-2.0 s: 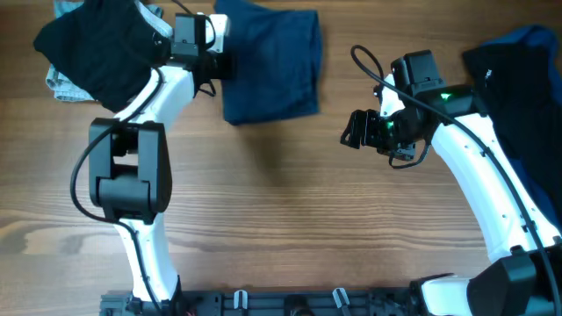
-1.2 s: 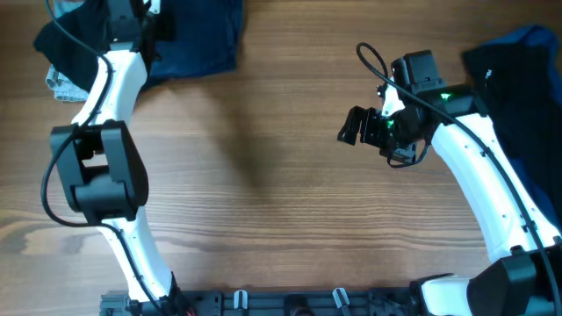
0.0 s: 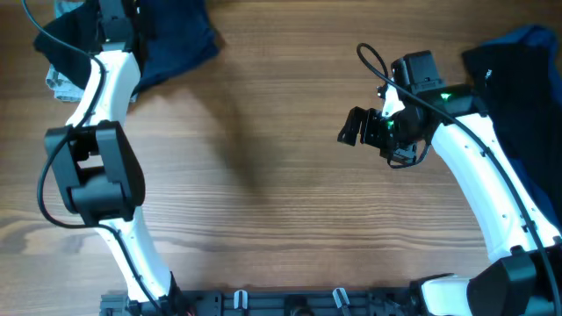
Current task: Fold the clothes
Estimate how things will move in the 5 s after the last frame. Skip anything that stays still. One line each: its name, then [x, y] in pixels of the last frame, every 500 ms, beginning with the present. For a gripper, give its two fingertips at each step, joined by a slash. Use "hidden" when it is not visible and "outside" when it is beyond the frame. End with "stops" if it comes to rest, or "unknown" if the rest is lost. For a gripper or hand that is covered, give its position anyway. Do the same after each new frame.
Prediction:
folded dark blue garment: [162, 29] [140, 37] [133, 39] [125, 41] [120, 42] [117, 43] [115, 43] [109, 44] [109, 50] stops
robot's left gripper: [128, 13]/[128, 13] [100, 13]/[101, 13] [86, 26]/[86, 26] [63, 42]/[79, 33] [62, 56]/[81, 44] [83, 60]/[96, 50] [93, 55]/[93, 55] [75, 53]/[75, 53] [53, 75]/[84, 49] [60, 17]/[60, 17] [76, 42]/[78, 40]

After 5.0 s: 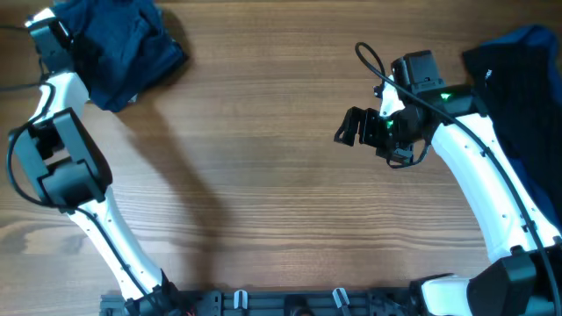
robot's left gripper: [76, 42]/[78, 40] [111, 24]/[111, 24] [120, 32]/[120, 32] [103, 1]/outside [79, 12]/outside [69, 25]/[118, 7] [188, 82]/[230, 81] [147, 145]/[201, 153] [158, 154]/[208, 159] [158, 160]/[209, 164] [158, 160]/[209, 164]
robot's right gripper: [337, 138]/[376, 152] [337, 139]/[375, 152] [337, 138]/[375, 152] [335, 132]/[373, 144] [335, 134]/[373, 146] [357, 142]/[399, 153] [415, 178]/[466, 191] [422, 162]/[473, 180] [422, 161]/[473, 180] [422, 161]/[473, 180] [470, 179]/[518, 203]

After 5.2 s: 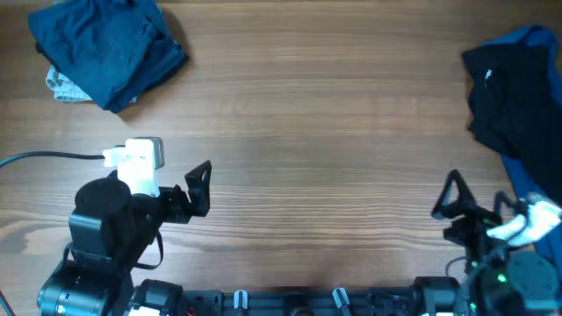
robot's left gripper: [158, 160]/[209, 164] [158, 160]/[209, 164] [158, 160]/[209, 164] [158, 160]/[209, 164] [159, 164]/[209, 168] [160, 166]/[205, 171] [159, 166]/[200, 167] [158, 166]/[196, 165] stops
robot's right gripper: [452, 171]/[496, 190] [425, 153]/[467, 162] [412, 158]/[456, 162] [406, 160]/[453, 161] stops

